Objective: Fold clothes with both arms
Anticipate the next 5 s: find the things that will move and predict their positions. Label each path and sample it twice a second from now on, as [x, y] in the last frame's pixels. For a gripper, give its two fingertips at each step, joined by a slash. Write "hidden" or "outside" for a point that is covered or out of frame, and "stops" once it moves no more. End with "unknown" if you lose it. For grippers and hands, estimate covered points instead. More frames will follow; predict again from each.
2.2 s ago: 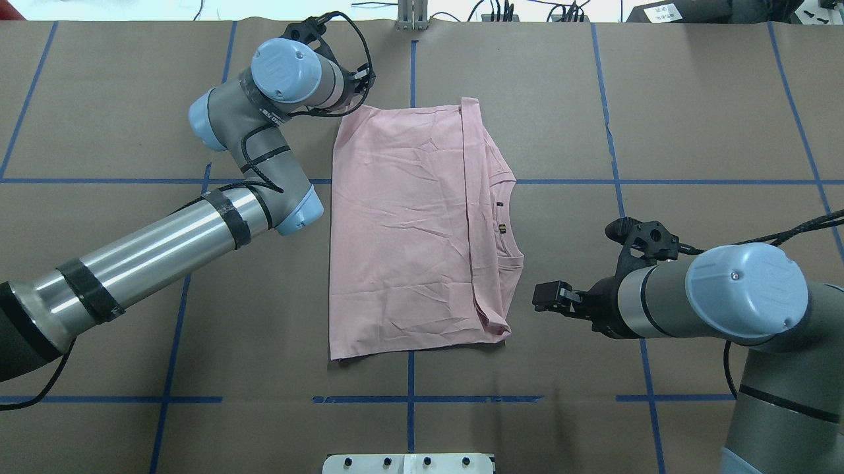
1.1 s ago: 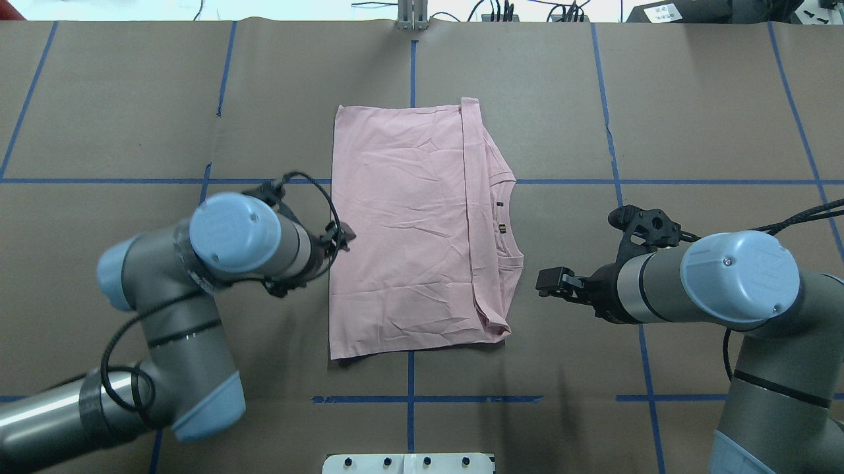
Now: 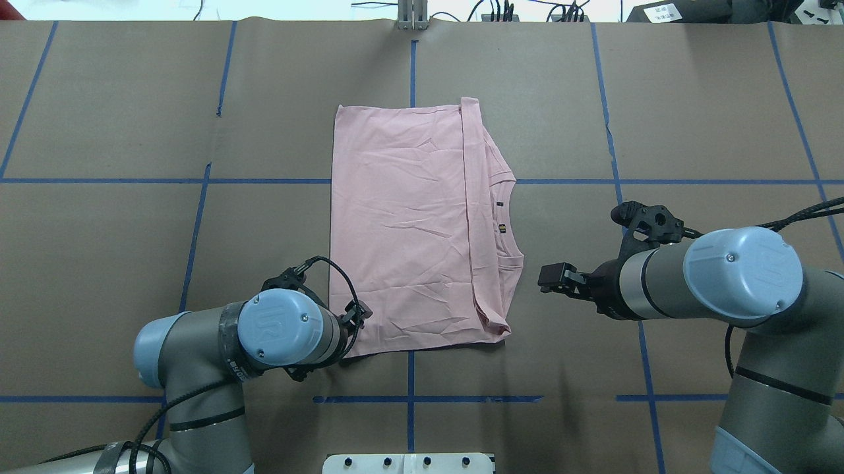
robot's left gripper: [323, 366]/[360, 333] [329, 366]/[358, 340] [345, 354]/[346, 353] [346, 350]/[347, 350] [348, 343]/[349, 342] [346, 327]/[347, 326] [345, 324]/[346, 323] [344, 321]/[345, 321] [344, 321]/[345, 321] [343, 322]/[344, 322] [335, 335]/[335, 335]
robot's right gripper: [545, 286]/[596, 305] [545, 286]/[596, 305] [546, 286]/[596, 304] [519, 277]/[568, 298] [485, 284]/[531, 307] [481, 309]/[527, 330] [481, 320]/[525, 339] [480, 320]/[521, 338] [489, 319]/[506, 326] [491, 314]/[493, 315] [483, 312]/[485, 313]

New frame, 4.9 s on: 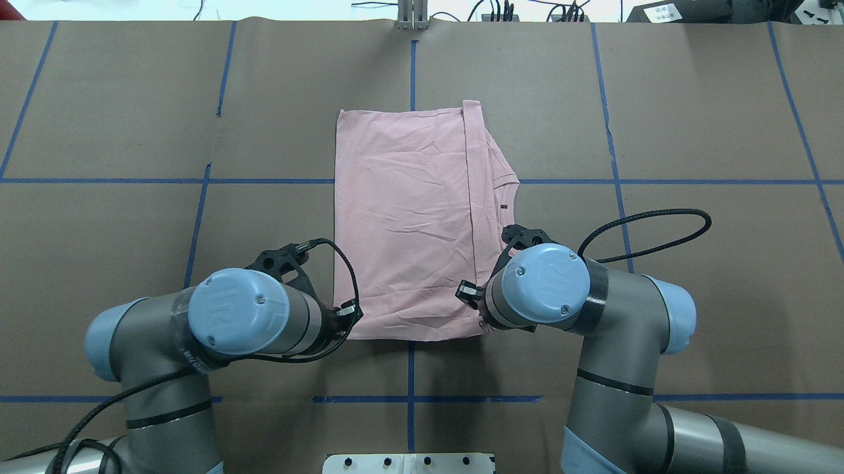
pink shirt: [421, 225] [412, 253] [404, 278] [407, 259] [408, 230] [406, 206] [409, 199] stops
robot's left gripper: [339, 331]/[339, 330] [310, 383]/[311, 383] [315, 407]/[317, 407] [324, 306]/[325, 305] [321, 231]/[322, 230] [304, 142]/[319, 133] [273, 123]/[313, 101] [180, 83]/[225, 69] outside/[49, 67] outside outside
robot's right gripper: [484, 312]/[486, 313] [477, 337]/[479, 338] [467, 354]/[469, 355] [464, 284]/[466, 285] [453, 212]/[455, 213] [453, 130]/[466, 137] [472, 86]/[511, 106] [570, 50]/[615, 61] [761, 69]/[815, 63] outside outside

